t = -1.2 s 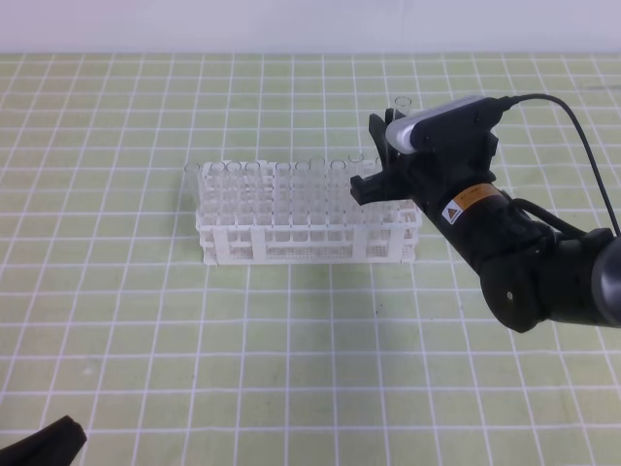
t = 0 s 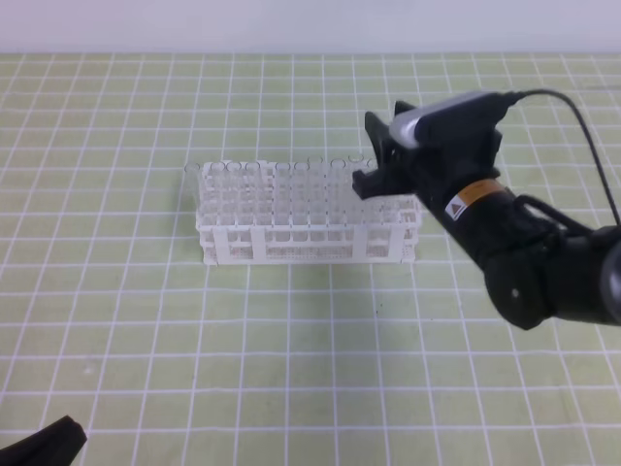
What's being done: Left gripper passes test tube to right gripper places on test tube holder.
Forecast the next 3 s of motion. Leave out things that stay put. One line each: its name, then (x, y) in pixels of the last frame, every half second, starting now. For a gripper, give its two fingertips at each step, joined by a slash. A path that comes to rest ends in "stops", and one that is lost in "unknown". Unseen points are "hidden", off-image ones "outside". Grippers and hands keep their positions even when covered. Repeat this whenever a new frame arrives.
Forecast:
right gripper: (371, 116)/(402, 105) (430, 80)/(453, 69) (555, 153)/(572, 144) (612, 265)/(619, 253) outside outside outside

